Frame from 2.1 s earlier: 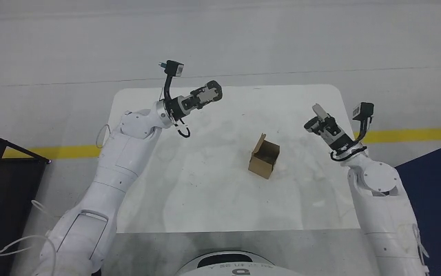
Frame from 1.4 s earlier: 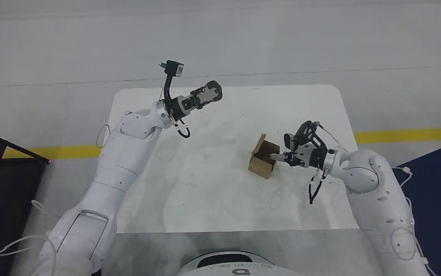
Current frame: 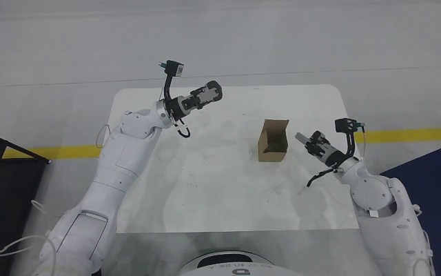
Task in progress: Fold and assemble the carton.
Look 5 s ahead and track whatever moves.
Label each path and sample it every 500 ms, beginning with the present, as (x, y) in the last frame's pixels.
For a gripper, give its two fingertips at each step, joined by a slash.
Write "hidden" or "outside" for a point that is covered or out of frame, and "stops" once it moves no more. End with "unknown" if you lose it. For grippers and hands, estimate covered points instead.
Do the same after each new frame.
small brown cardboard box: (273, 142) (267, 142) (261, 141) (255, 141) (257, 141) (259, 143) (260, 143) (261, 143) (260, 144) (257, 145) (255, 146)
robot's left gripper: (220, 88)/(216, 93) (202, 107)/(222, 122) (191, 127)/(215, 142) (214, 128)/(234, 148) (224, 130)/(243, 150) (228, 129)/(246, 150) (229, 127)/(246, 147) (221, 121)/(237, 133) (229, 135)/(249, 145) stops
robot's right gripper: (295, 134)/(313, 136) (283, 141)/(300, 141) (265, 139)/(281, 137) (274, 142)/(286, 143) (268, 141)/(280, 143) (264, 141)/(275, 141) (276, 136)/(276, 136) (269, 142)/(282, 142) (268, 143)/(275, 143) (266, 145)/(273, 144) (262, 147)/(270, 145)

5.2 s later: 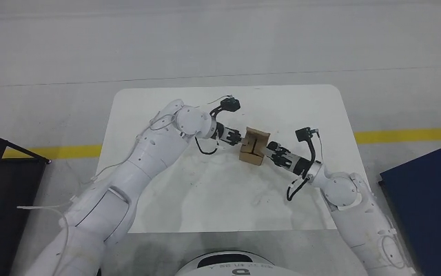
robot's left gripper: (236, 138)/(250, 143) (247, 135)/(247, 135) (226, 128)/(245, 139) (215, 140)/(236, 156) (216, 137)/(238, 154) (216, 139)/(237, 156) (221, 135)/(242, 153) (225, 130)/(244, 150) (227, 127)/(247, 148) (227, 125)/(246, 146) (229, 127)/(247, 150)
robot's right gripper: (260, 149)/(268, 146) (262, 146)/(273, 143) (274, 135)/(284, 131) (270, 125)/(278, 120) (252, 143)/(256, 139) (250, 142)/(251, 140) (250, 141)/(251, 140) (250, 141)/(252, 139) (263, 129)/(276, 122) (260, 139)/(271, 133) (260, 140)/(270, 134)

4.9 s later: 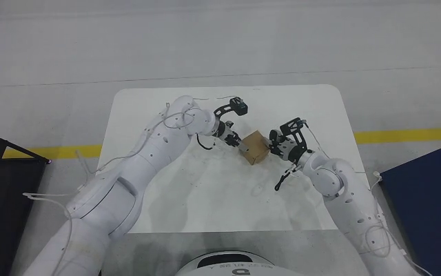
small brown cardboard box: (254, 148) (253, 148) (252, 148) (252, 146) (253, 145) (252, 143) (250, 142) (249, 141) (249, 142) (248, 142) (255, 138)
robot's left gripper: (229, 128)/(248, 150) (224, 126)/(243, 147) (227, 130)/(244, 154) (226, 118)/(244, 142) (218, 118)/(235, 144) (223, 121)/(238, 148) (229, 114)/(245, 142) (225, 109)/(241, 135) (199, 88)/(218, 104) stops
robot's right gripper: (260, 139)/(270, 134) (260, 139)/(270, 134) (260, 139)/(270, 134) (260, 140)/(270, 135) (263, 136)/(273, 134) (261, 136)/(270, 133) (254, 138)/(263, 135) (264, 125)/(277, 120) (238, 142)/(268, 121) (231, 148)/(257, 126) (250, 134)/(259, 128)

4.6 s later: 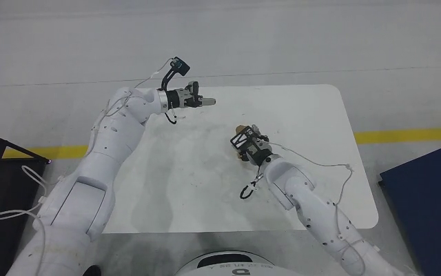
small brown cardboard box: (248, 142) (256, 137) (258, 138) (257, 137) (256, 137) (256, 138) (256, 139) (255, 138) (255, 137) stops
robot's left gripper: (198, 87)/(216, 103) (198, 87)/(216, 103) (198, 87)/(216, 103) (206, 97)/(223, 118) (224, 107)/(238, 134) (229, 105)/(244, 133) stops
robot's right gripper: (231, 147)/(257, 126) (259, 128)/(260, 128) (257, 131)/(261, 128) (261, 129)/(291, 121) (260, 133)/(281, 131) (261, 131)/(277, 130) (261, 130)/(274, 129) (259, 129)/(271, 130) (257, 130)/(269, 130) stops

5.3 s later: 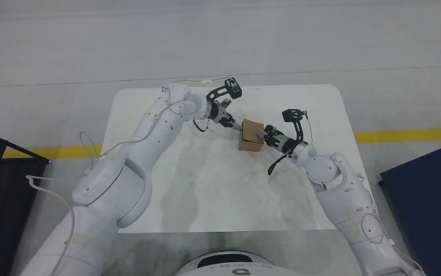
robot's left gripper: (227, 104)/(242, 131) (225, 104)/(240, 130) (229, 99)/(245, 127) (232, 98)/(248, 126) (213, 79)/(232, 100) (224, 100)/(240, 128) (226, 103)/(242, 130) (227, 104)/(243, 131) (226, 104)/(242, 132) (223, 102)/(239, 129) (226, 96)/(243, 124)
robot's right gripper: (255, 130)/(265, 130) (255, 131)/(264, 131) (255, 132)/(265, 131) (261, 128)/(271, 127) (265, 120)/(265, 120) (261, 129)/(272, 128) (256, 131)/(267, 129) (254, 131)/(265, 129) stops

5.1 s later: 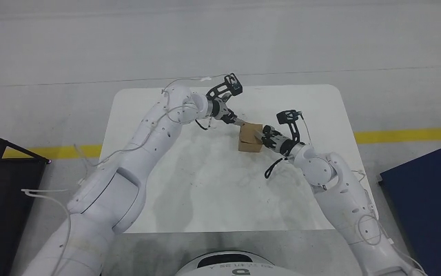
robot's left gripper: (228, 97)/(244, 125) (228, 98)/(244, 126) (231, 99)/(246, 129) (230, 97)/(246, 126) (225, 89)/(244, 111) (216, 85)/(231, 92) (216, 90)/(228, 96) (215, 92)/(227, 98) (215, 98)/(228, 104) (217, 106)/(230, 111) (218, 125)/(228, 121)
robot's right gripper: (253, 132)/(263, 130) (253, 131)/(263, 130) (255, 130)/(266, 128) (254, 130)/(269, 127) (251, 128)/(270, 121) (251, 132)/(252, 132) (248, 136)/(248, 136) (249, 134)/(249, 133) (271, 126)/(271, 126) (264, 131)/(264, 131) (274, 125)/(275, 125)

